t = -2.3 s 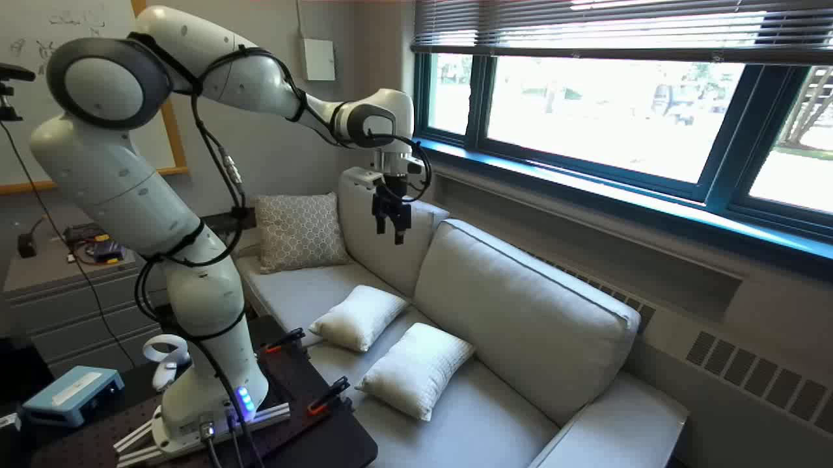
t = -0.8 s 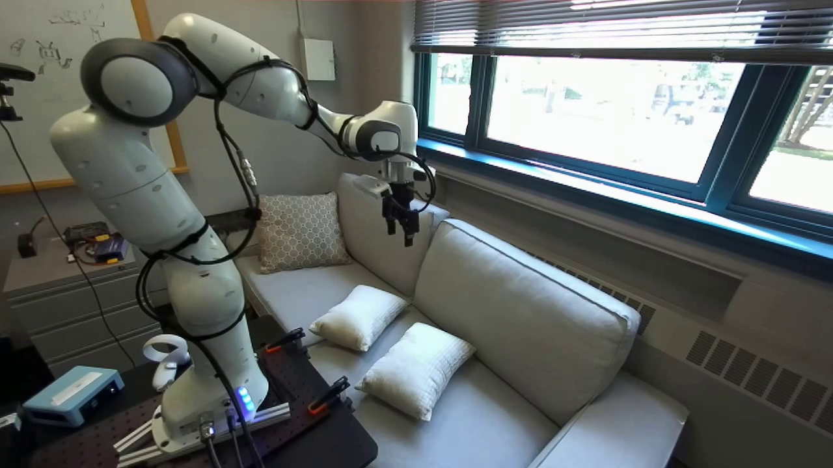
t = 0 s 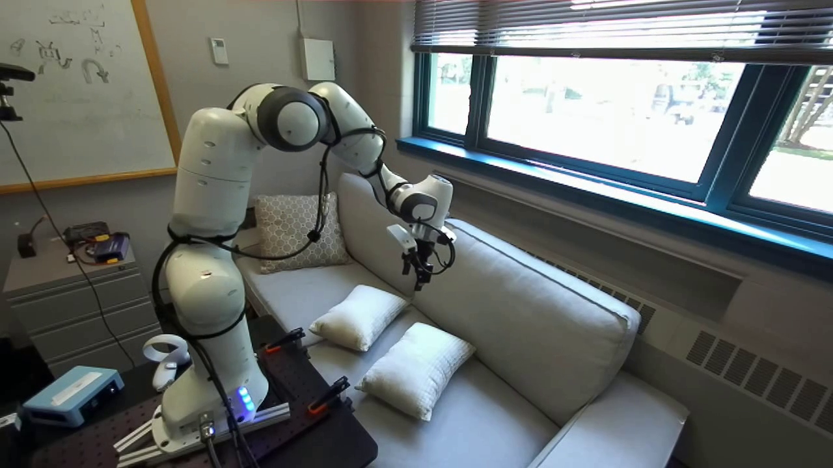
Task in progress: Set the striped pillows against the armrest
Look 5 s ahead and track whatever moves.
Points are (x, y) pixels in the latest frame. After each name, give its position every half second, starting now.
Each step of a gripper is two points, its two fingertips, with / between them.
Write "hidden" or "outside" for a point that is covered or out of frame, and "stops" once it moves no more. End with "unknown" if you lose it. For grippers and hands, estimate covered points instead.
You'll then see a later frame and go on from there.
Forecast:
white striped pillow: (416, 369) (416, 369) (416, 369) (416, 369) (416, 370) (416, 370) (418, 368) (422, 365) (431, 361) (455, 369) (480, 389)
gripper: (417, 290)/(406, 275) (421, 293)/(409, 280) (424, 324)/(415, 311) (423, 353)/(420, 336) (421, 361)/(420, 342) (420, 363)/(419, 349) (425, 355)/(424, 352) (434, 343)/(434, 343) (446, 336)/(446, 335) (468, 333)/(468, 332) (479, 343)/(479, 342)

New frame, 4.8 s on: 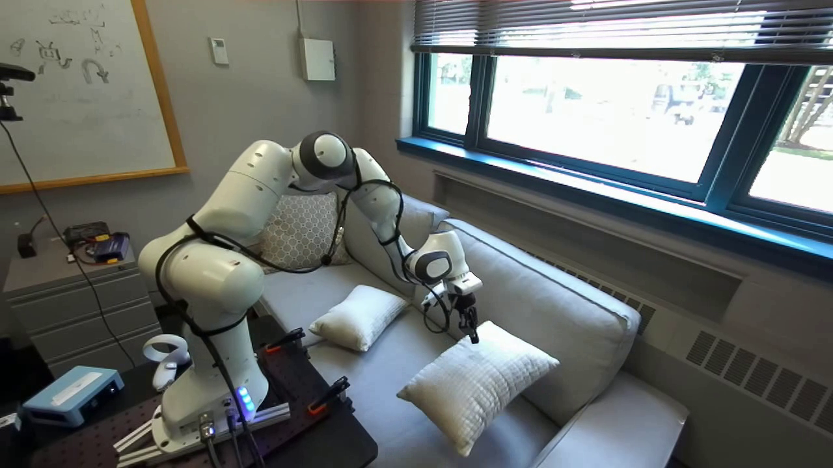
white striped pillow: (478, 382) (483, 400) (489, 418) stops
gripper: (476, 342)/(476, 341) (477, 336)/(477, 335) (454, 329)/(460, 324) (440, 351)/(452, 341) (441, 380)/(450, 368) (440, 378)/(445, 366) (459, 391)/(457, 380) (458, 394)/(463, 380) (458, 399)/(464, 385) (469, 401)/(472, 386) (484, 401)/(485, 390)

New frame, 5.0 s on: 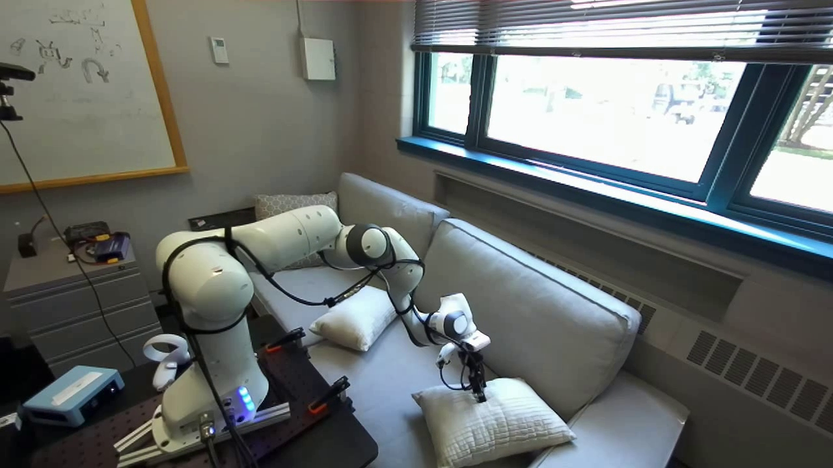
white striped pillow: (491, 421) (492, 422) (487, 404) (482, 385) (489, 388) (482, 401) (473, 415) (479, 411) (490, 402) (502, 410) (513, 425)
gripper: (484, 401)/(485, 390) (487, 406)/(488, 402) (484, 387)/(485, 386) (491, 356)/(492, 355) (488, 352)/(490, 351) (474, 365)/(476, 364) (469, 387)/(471, 388) (470, 372)/(471, 373) (491, 375)/(492, 376) (512, 391)/(513, 393) (527, 417)/(528, 418)

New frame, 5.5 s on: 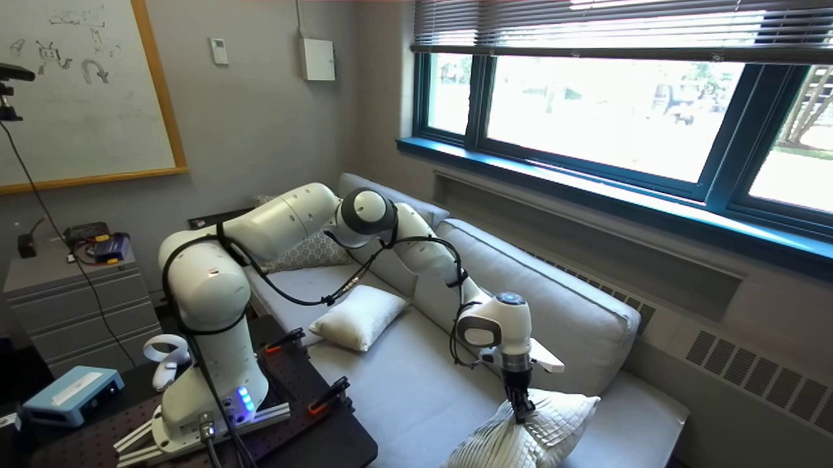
white striped pillow: (523, 439) (512, 442) (511, 440) (513, 431) (518, 421) (516, 418) (515, 415) (516, 406) (514, 423) (509, 437) (503, 445)
gripper: (520, 423)/(521, 424) (509, 419)/(510, 420) (512, 420)/(513, 421) (522, 401)/(522, 402) (522, 396)/(523, 397) (523, 410)/(523, 412) (518, 402)/(519, 403) (527, 376)/(529, 376) (527, 394)/(528, 395) (514, 419)/(516, 420) (506, 429)/(508, 430)

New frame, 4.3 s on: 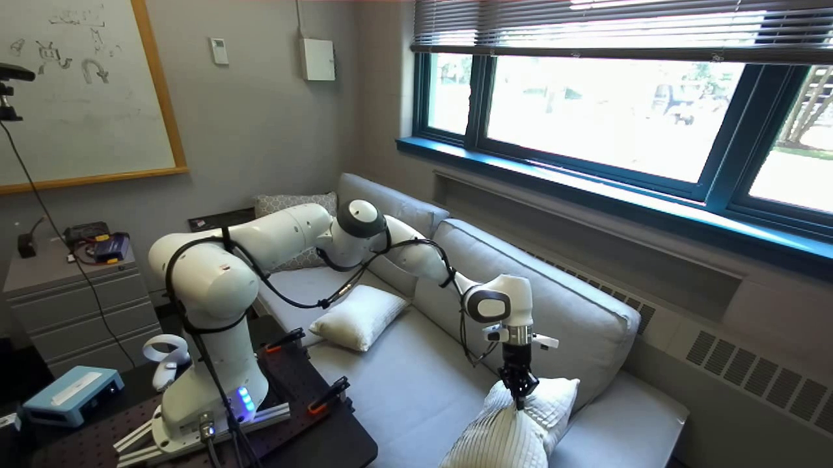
white striped pillow: (512, 433) (506, 443) (502, 443) (504, 434) (500, 429) (493, 428) (486, 428) (488, 429) (492, 431) stops
gripper: (519, 407)/(521, 408) (509, 427)/(511, 428) (505, 426)/(506, 427) (510, 413)/(511, 414) (512, 404)/(513, 405) (504, 406)/(505, 407) (494, 405)/(495, 406) (497, 406)/(498, 407) (498, 401)/(504, 406) (495, 387)/(513, 401) (475, 333)/(496, 345)

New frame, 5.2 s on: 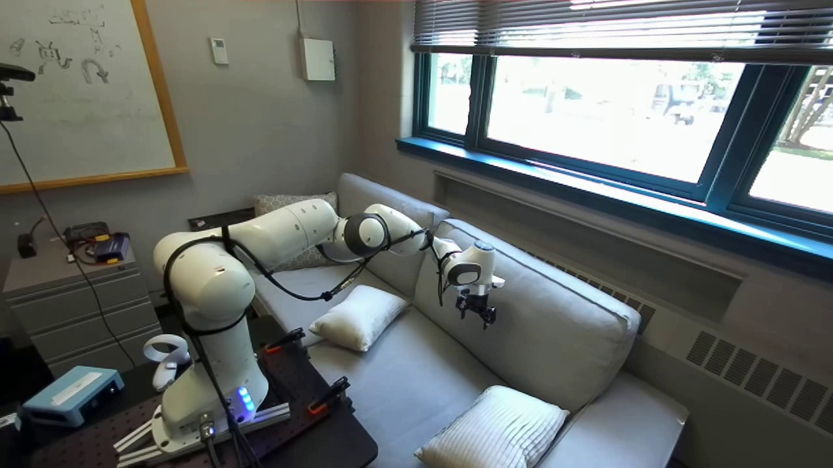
gripper: (464, 318)/(485, 328) (463, 319)/(484, 328) (453, 321)/(473, 331) (417, 302)/(435, 311) (396, 293)/(414, 303) (395, 294)/(412, 305) (373, 307)/(387, 321) (359, 316)/(370, 333) (364, 320)/(370, 330) (366, 320)/(367, 321) (381, 322)/(382, 324)

